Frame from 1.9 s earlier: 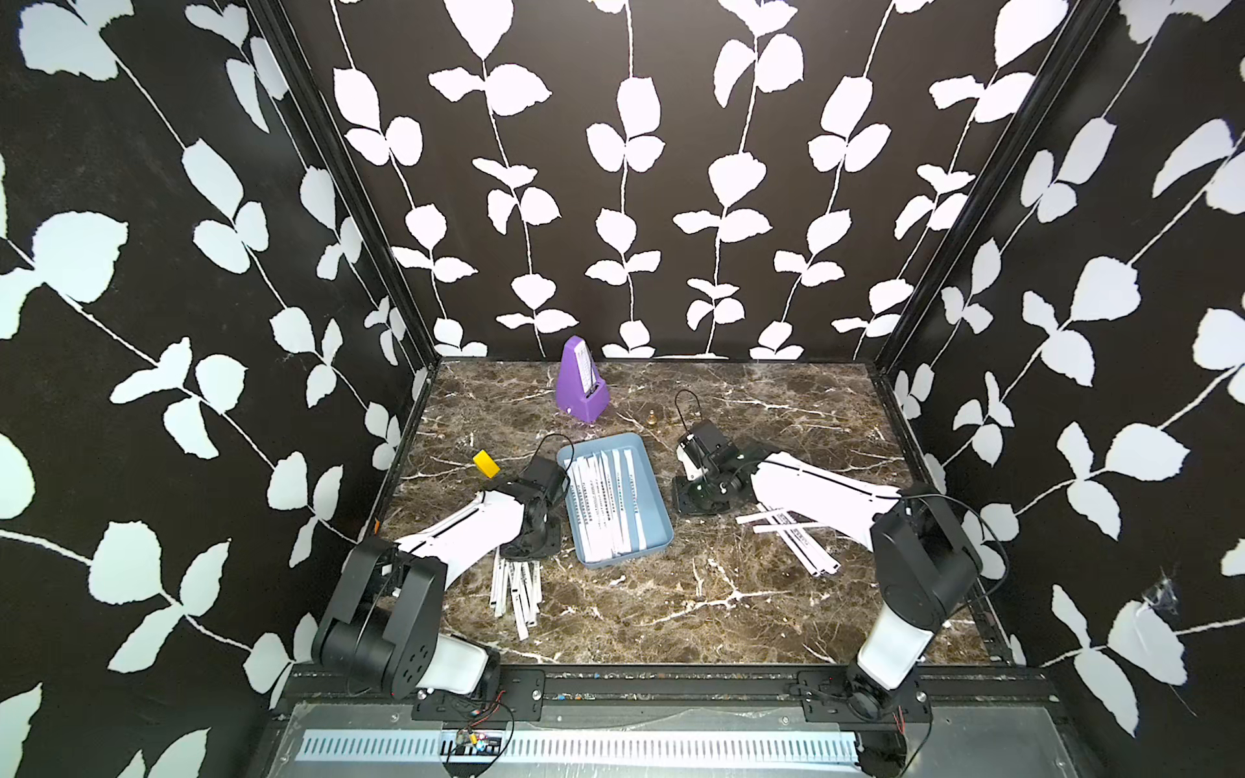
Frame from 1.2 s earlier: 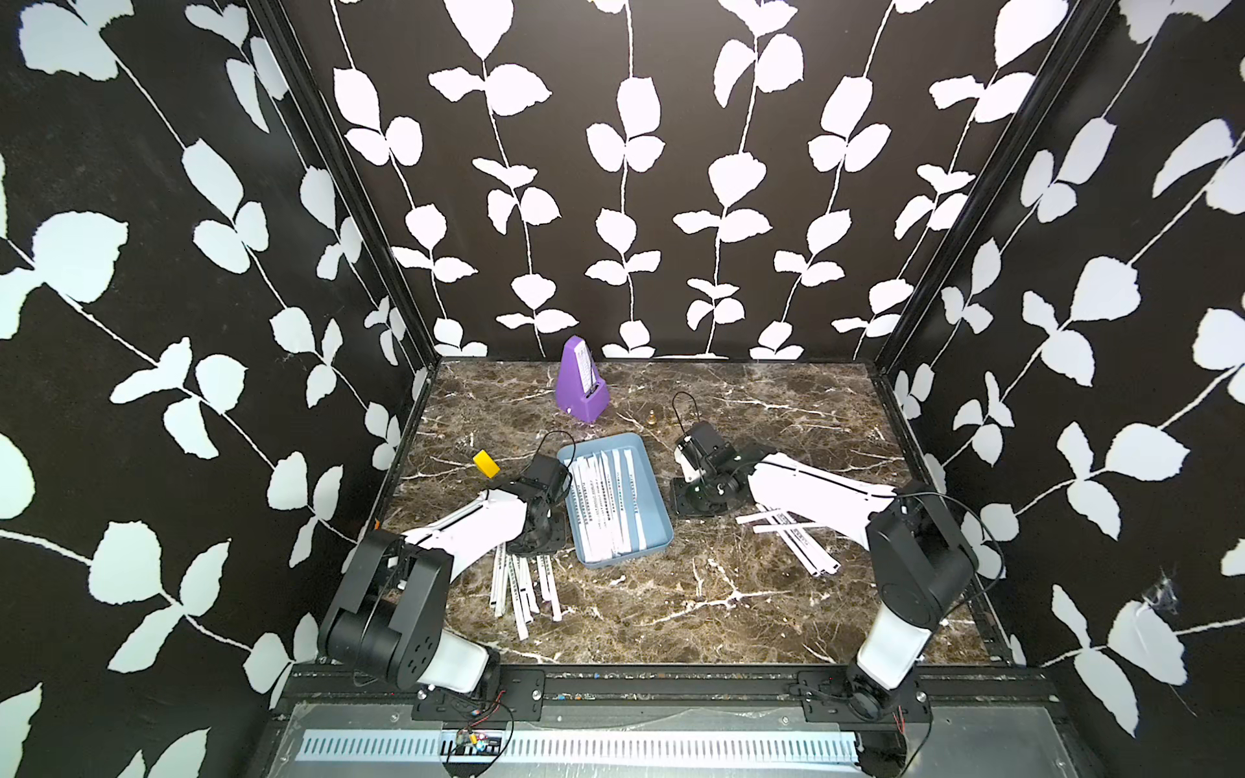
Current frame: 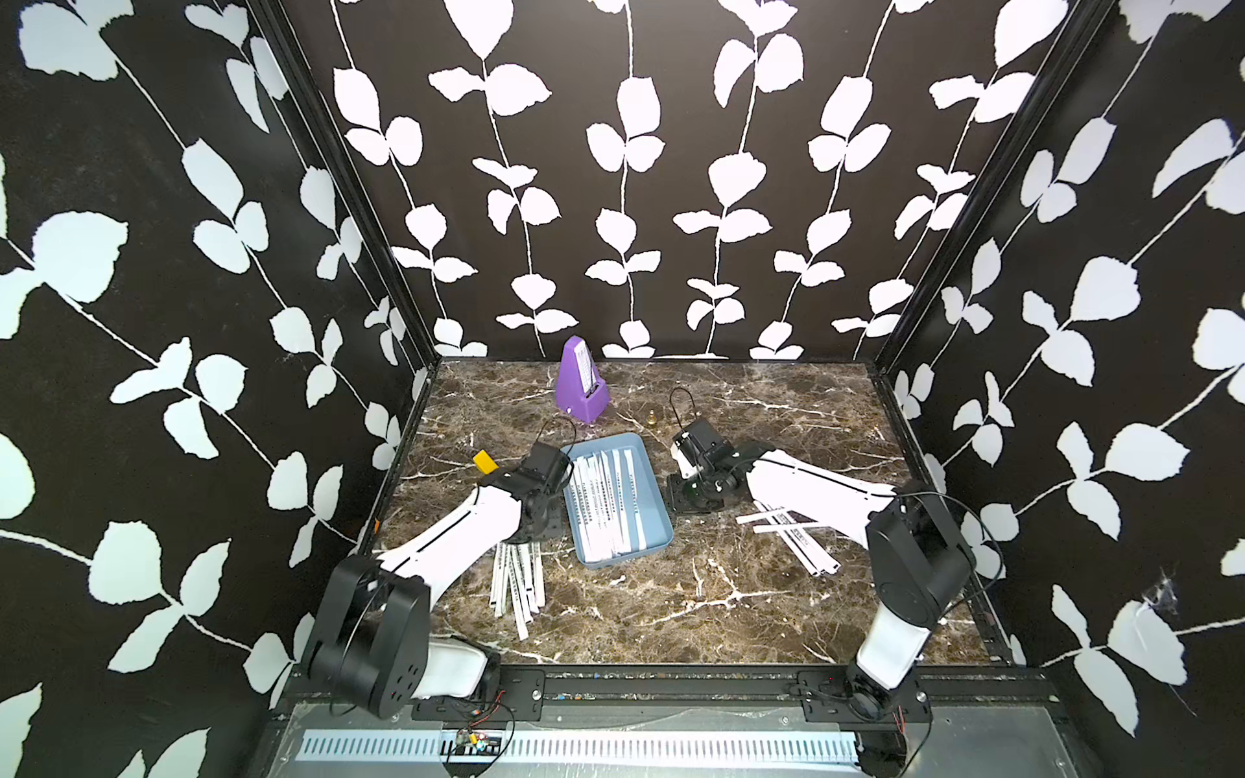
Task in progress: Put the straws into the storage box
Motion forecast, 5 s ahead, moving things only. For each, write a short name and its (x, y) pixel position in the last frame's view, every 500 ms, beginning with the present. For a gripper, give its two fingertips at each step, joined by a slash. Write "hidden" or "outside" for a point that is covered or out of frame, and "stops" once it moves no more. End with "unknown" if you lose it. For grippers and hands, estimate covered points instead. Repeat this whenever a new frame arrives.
white wrapped straw: (537, 547) (619, 498) stops
robot's left gripper: (536, 529)/(537, 529) (626, 464)/(626, 464) (628, 481)/(629, 481) (625, 481)/(629, 481) (597, 453)/(616, 449) (539, 498)/(572, 491) (538, 516)/(569, 508) (540, 517)/(570, 509) (541, 517)/(570, 509) (568, 504)/(600, 506) (612, 512)/(642, 517)
robot's right gripper: (666, 509)/(675, 508) (696, 479)/(704, 480) (696, 489)/(705, 490) (696, 490)/(705, 491) (671, 492)/(679, 491) (637, 478)/(648, 477) (620, 478)/(637, 476) (613, 478)/(630, 476) (608, 477)/(625, 474) (748, 484)/(763, 486) (790, 547)/(804, 549)

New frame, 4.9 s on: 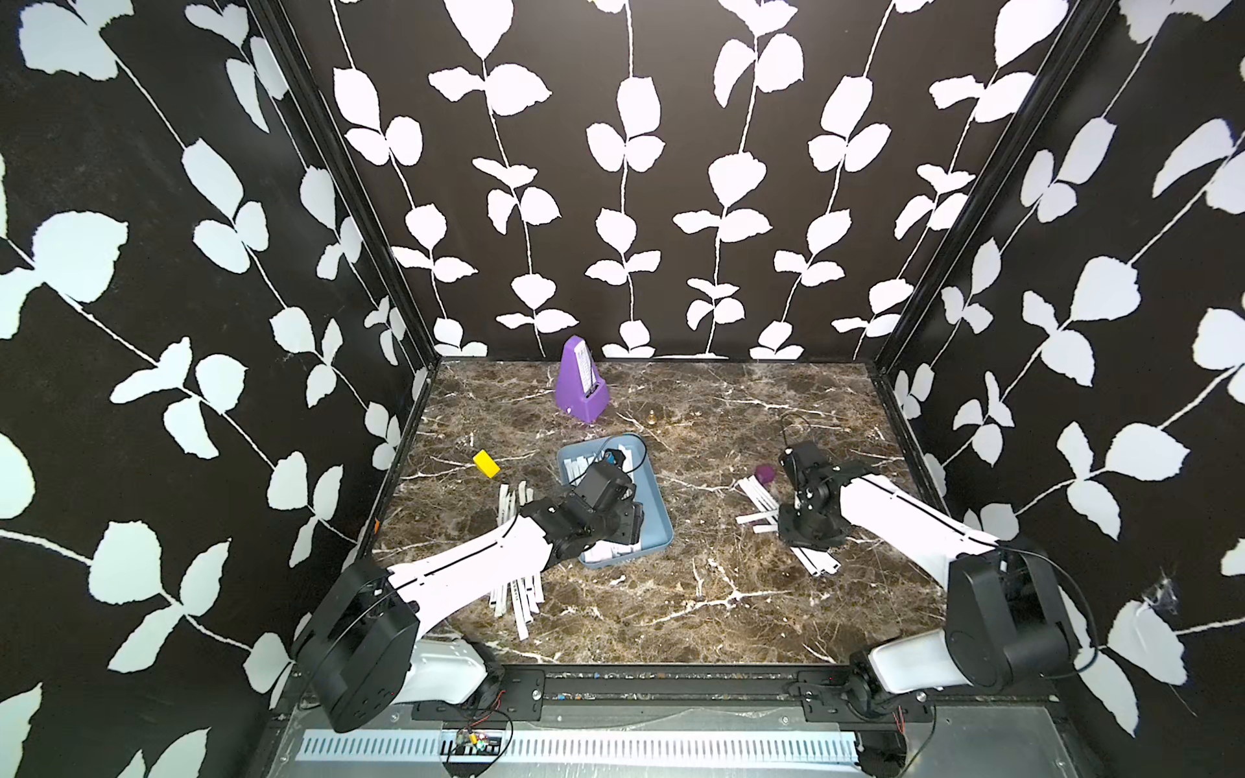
white wrapped straw: (788, 527) (786, 527) (754, 534) (731, 540) (725, 537) (704, 526) (675, 512) (646, 499) stops
robot's left gripper: (611, 512)/(641, 517) (615, 513)/(644, 518) (610, 512)/(640, 516) (604, 511)/(634, 516) (598, 512)/(629, 517) (541, 509)/(572, 505) (547, 525)/(576, 520) (551, 528)/(579, 523) (551, 528)/(579, 523) (528, 527)/(555, 522) (532, 537)/(546, 535)
robot's right gripper: (792, 543)/(804, 544) (786, 548)/(799, 548) (743, 561)/(746, 560) (732, 542)/(743, 541) (729, 543)/(732, 543) (691, 508)/(691, 508) (642, 489)/(642, 489) (639, 490)/(639, 490) (634, 492)/(636, 492) (629, 485)/(642, 483) (638, 481)/(651, 479)

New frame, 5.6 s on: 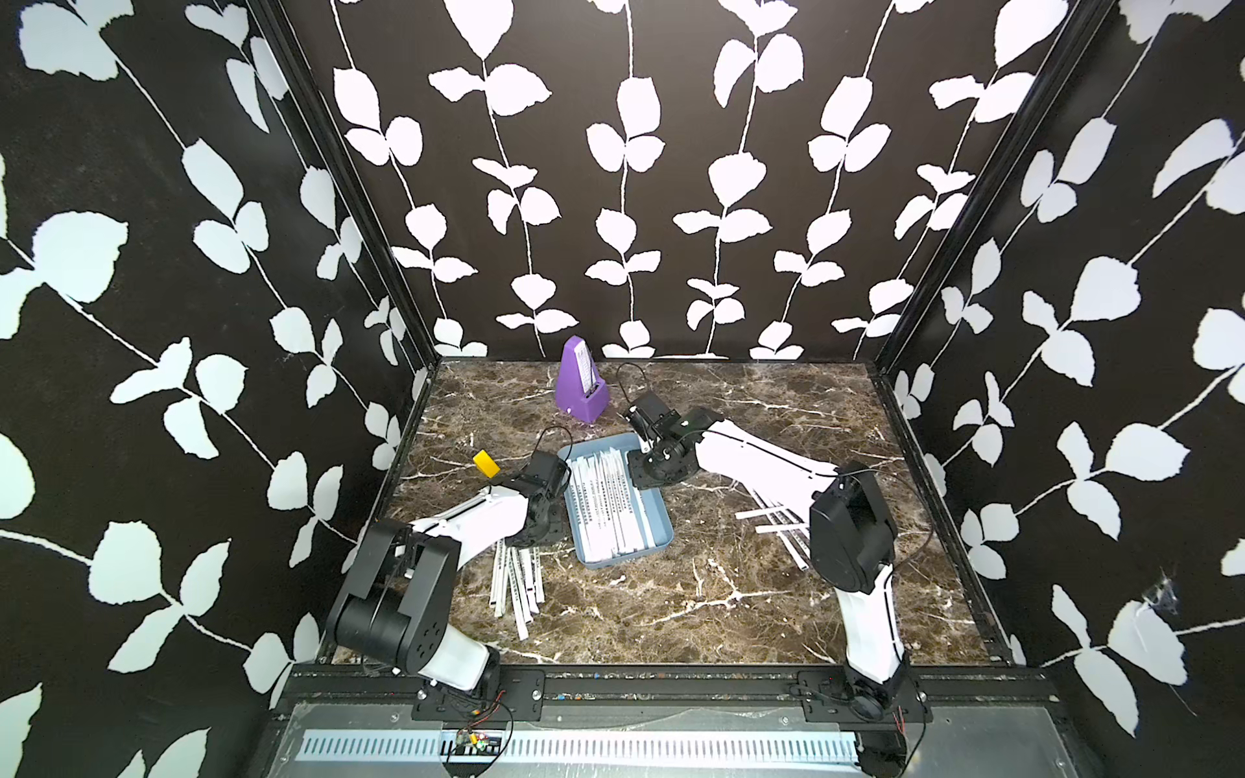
white wrapped straw: (535, 545) (539, 537) (588, 498) (626, 494) stops
white wrapped straw: (772, 521) (772, 521) (772, 521) (772, 521) (772, 521) (772, 521) (772, 521) (772, 521) (769, 521) (750, 533) (734, 542)
robot's left gripper: (533, 538)/(544, 536) (537, 526)/(538, 526) (597, 473)/(598, 473) (635, 472)/(635, 472) (635, 476)/(635, 476) (629, 475)/(637, 472) (616, 454)/(645, 448) (550, 465)/(592, 465) (545, 484)/(583, 480) (549, 484)/(586, 480) (547, 496)/(583, 492)
robot's right gripper: (636, 481)/(648, 479) (637, 480)/(648, 479) (682, 460)/(693, 461) (700, 469)/(711, 470) (698, 470)/(708, 471) (699, 472)/(708, 472) (739, 490)/(751, 490) (778, 538)/(791, 538) (777, 544)/(792, 544) (766, 552)/(766, 551) (742, 545)/(752, 543)

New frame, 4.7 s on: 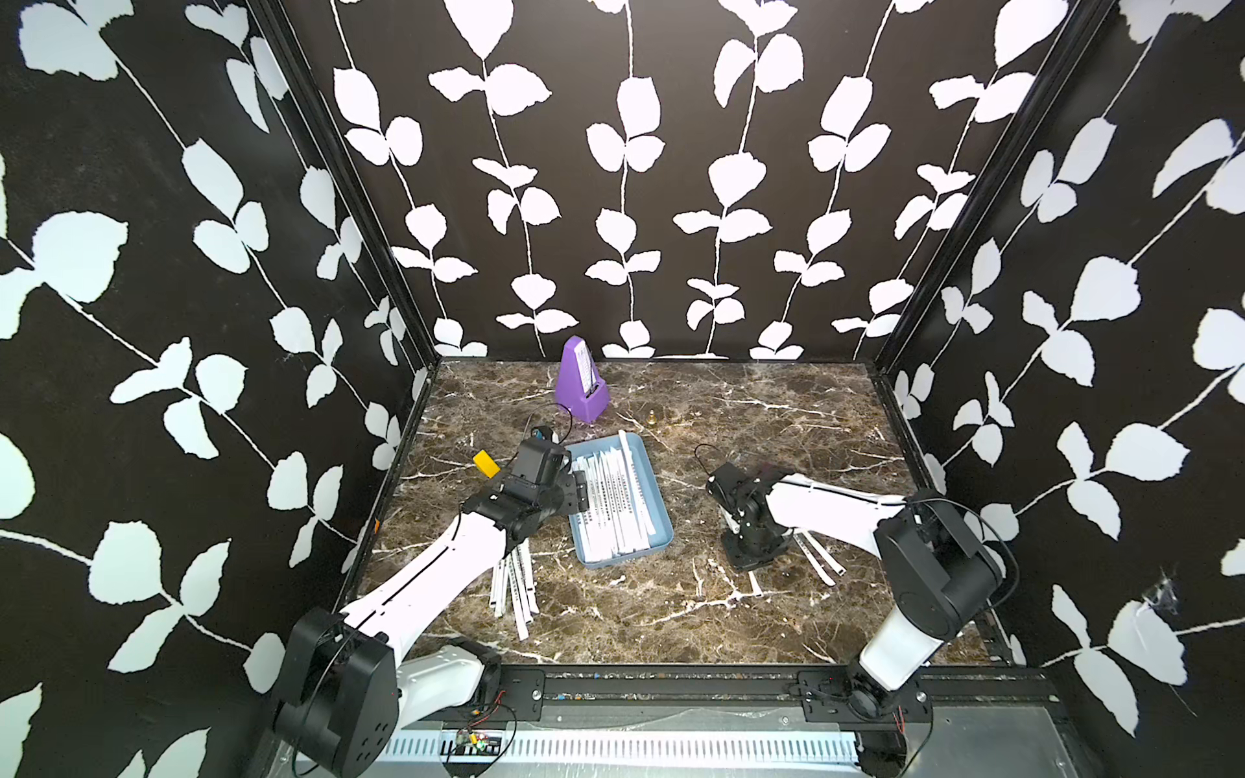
white wrapped straw: (737, 541) (733, 544) (728, 545) (719, 536) (691, 519) (652, 498) stops
robot's left gripper: (548, 490)/(585, 485) (545, 496)/(582, 492) (544, 497)/(581, 492) (544, 497)/(580, 493) (544, 513)/(576, 506) (550, 514)/(581, 507) (550, 513)/(581, 506) (550, 516)/(581, 509) (538, 514)/(567, 507) (520, 538)/(533, 534) (523, 540)/(533, 538)
robot's right gripper: (748, 567)/(751, 566) (736, 539)/(746, 537) (720, 539)/(733, 535) (723, 542)/(723, 542) (647, 461)/(647, 461) (645, 489)/(645, 489) (637, 470)/(644, 468) (626, 467)/(631, 466) (625, 468)/(631, 467) (635, 491)/(643, 490) (642, 500)/(649, 498)

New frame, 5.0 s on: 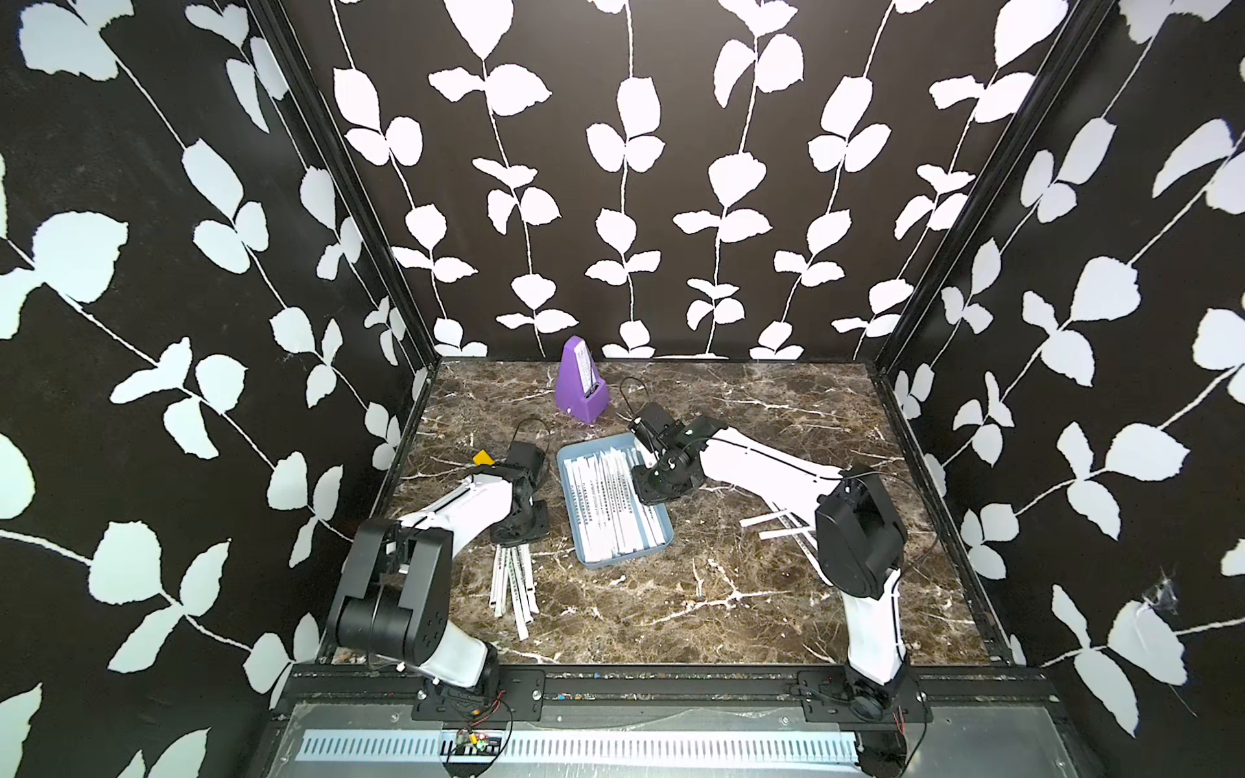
white wrapped straw: (517, 568) (527, 539) (570, 508) (586, 510) stops
white wrapped straw: (794, 533) (794, 533) (794, 533) (794, 533) (794, 533) (794, 533) (794, 533) (788, 535) (730, 531) (649, 513) (610, 504)
robot's left gripper: (523, 540)/(533, 538) (530, 536)/(530, 536) (574, 493)/(575, 493) (580, 507)/(580, 507) (572, 509)/(580, 506) (562, 461)/(590, 454) (562, 459)/(593, 457) (567, 461)/(597, 459) (560, 469)/(589, 465) (544, 492)/(566, 486) (538, 504)/(555, 498)
robot's right gripper: (642, 500)/(649, 498) (643, 499)/(650, 498) (657, 487)/(663, 487) (661, 488)/(666, 487) (668, 484)/(673, 483) (785, 508)/(800, 514) (800, 538)/(813, 542) (789, 550)/(796, 551) (728, 553)/(728, 553) (639, 495)/(639, 495) (592, 514)/(592, 514)

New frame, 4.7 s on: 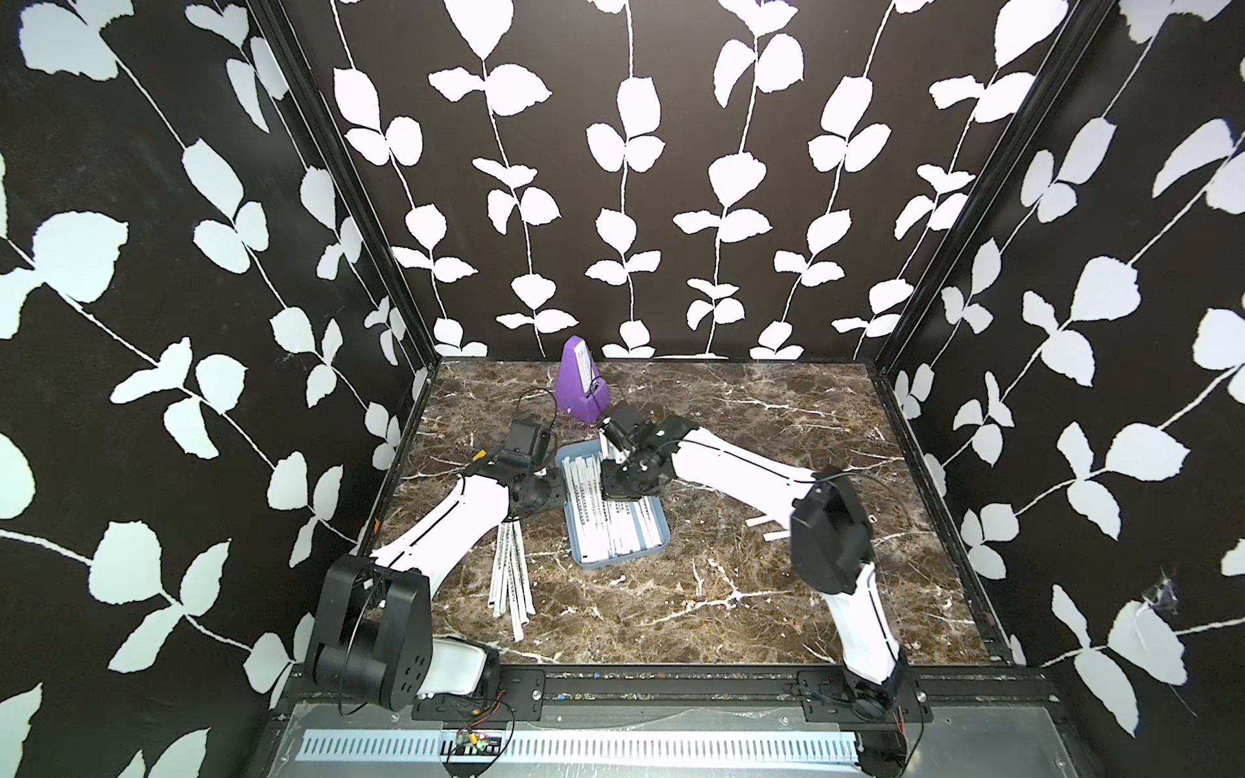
white wrapped straw: (819, 529) (819, 529) (819, 529) (819, 529) (819, 529) (817, 526) (807, 513) (750, 517) (717, 529) stops
robot's left gripper: (543, 500)/(561, 495) (535, 501)/(553, 496) (531, 502)/(548, 496) (555, 482)/(585, 483) (615, 482)/(643, 490) (616, 481)/(644, 490) (613, 479)/(641, 487) (573, 464)/(601, 466) (566, 475)/(595, 476) stops
robot's right gripper: (610, 497)/(610, 497) (590, 521)/(590, 521) (586, 526)/(594, 525) (705, 485)/(718, 487) (782, 523)/(803, 534) (782, 528)/(797, 539) (795, 537)/(796, 537) (731, 510)/(731, 510) (724, 557)/(733, 552) (718, 523)/(731, 522) (718, 534)/(721, 534)

